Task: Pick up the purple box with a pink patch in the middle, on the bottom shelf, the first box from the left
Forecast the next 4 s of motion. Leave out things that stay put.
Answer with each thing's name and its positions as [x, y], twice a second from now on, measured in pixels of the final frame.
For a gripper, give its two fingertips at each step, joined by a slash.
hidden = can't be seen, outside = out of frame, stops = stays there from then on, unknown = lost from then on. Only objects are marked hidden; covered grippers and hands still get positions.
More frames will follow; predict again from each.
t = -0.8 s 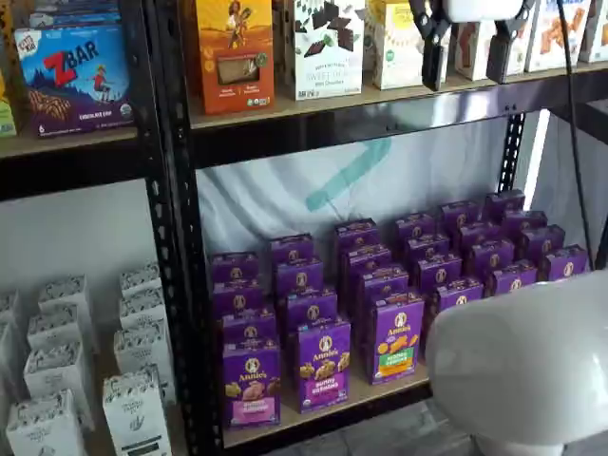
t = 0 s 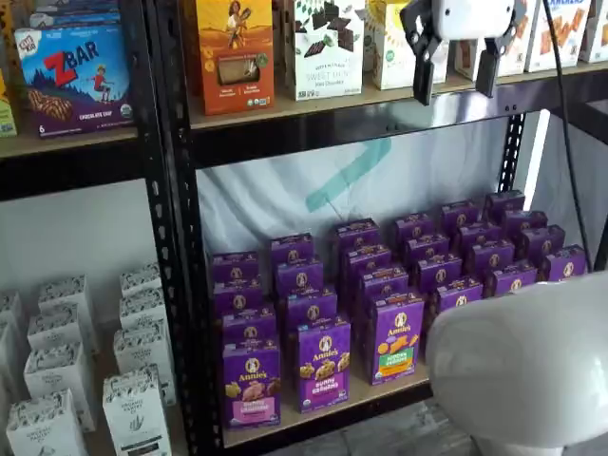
white gripper with black fingers: [424, 105]/[486, 96] [412, 144]/[472, 134] [399, 184]/[457, 174] [385, 226]/[438, 215] [371, 267]/[420, 257] [359, 305]/[406, 294] [350, 335]/[395, 322] [337, 352]/[381, 340] [325, 364]/[369, 351]

